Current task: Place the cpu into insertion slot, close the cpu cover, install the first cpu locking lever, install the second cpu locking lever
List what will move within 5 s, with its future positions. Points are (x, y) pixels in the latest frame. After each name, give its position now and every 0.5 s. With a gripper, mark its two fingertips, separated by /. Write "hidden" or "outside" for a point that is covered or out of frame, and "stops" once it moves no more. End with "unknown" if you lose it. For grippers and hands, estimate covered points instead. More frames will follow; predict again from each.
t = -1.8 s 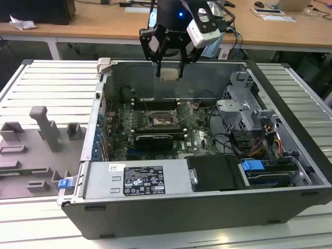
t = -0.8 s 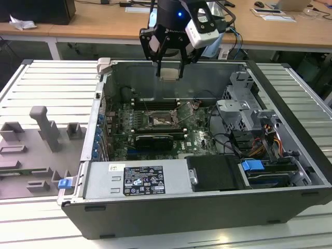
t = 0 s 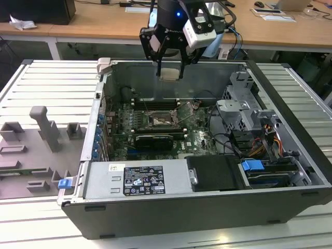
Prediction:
gripper: (179, 79)/(160, 77) (179, 79)/(161, 77) (180, 79)/(161, 76) (180, 80)/(162, 76) (180, 80)/(162, 76) (181, 81)/(163, 76) (181, 82)/(164, 76) (181, 83)/(165, 76) (181, 83)/(165, 76) stops

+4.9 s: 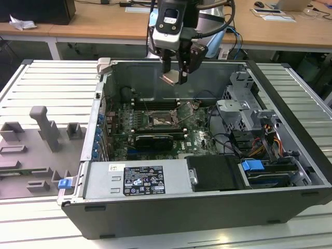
gripper: (181, 85)/(167, 76) (181, 85)/(168, 76) (181, 86)/(169, 76) (181, 86)/(169, 76) (181, 86)/(169, 76) (181, 87)/(170, 77) (180, 87)/(170, 77) (180, 87)/(170, 77) (179, 89)/(171, 78) stops

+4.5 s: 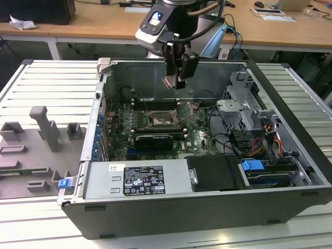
silver CPU chip: (173, 81) (173, 82) (173, 84) (172, 85) (172, 87) (172, 89) (171, 92) (171, 95) (171, 96) stops
gripper: (179, 90)/(171, 79) (179, 91)/(172, 80) (178, 92)/(172, 81) (177, 93)/(172, 82) (175, 96)/(171, 84) (175, 98)/(171, 87) (174, 101)/(171, 90) (173, 104)/(171, 92) (173, 105)/(170, 93) stops

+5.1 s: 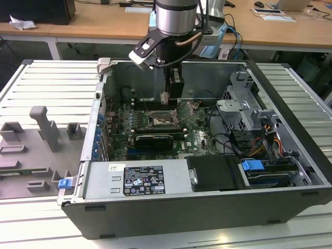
silver CPU chip: (170, 98) (170, 100) (169, 103) (169, 105) (168, 107) (167, 108) (165, 110) (165, 112) (164, 113) stops
gripper: (172, 107)/(170, 95) (171, 109)/(169, 97) (171, 111)/(169, 100) (171, 113)/(168, 102) (170, 116)/(168, 105) (168, 117)/(166, 106) (167, 118)/(164, 107) (166, 119)/(163, 108) (165, 121)/(163, 110) stops

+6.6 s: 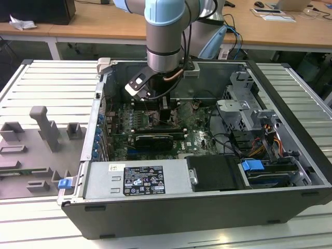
gripper: (163, 125)/(162, 114) (163, 125)/(162, 115) (163, 126)/(161, 115) (163, 126)/(161, 115) (163, 126)/(161, 114) (163, 126)/(161, 112) (163, 121)/(162, 112) (163, 118)/(163, 116) stops

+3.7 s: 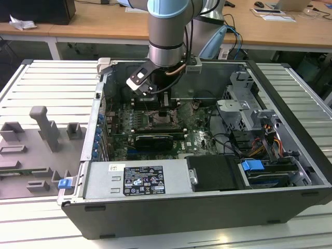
gripper: (163, 117)/(163, 117) (163, 116)/(163, 116) (163, 116)/(163, 116) (163, 116)/(163, 115) (163, 114)/(163, 114) (163, 111)/(163, 111) (164, 108)/(164, 107) (165, 106)/(165, 106) (173, 107)/(173, 106) (173, 107)/(173, 107) (181, 107)/(181, 107)

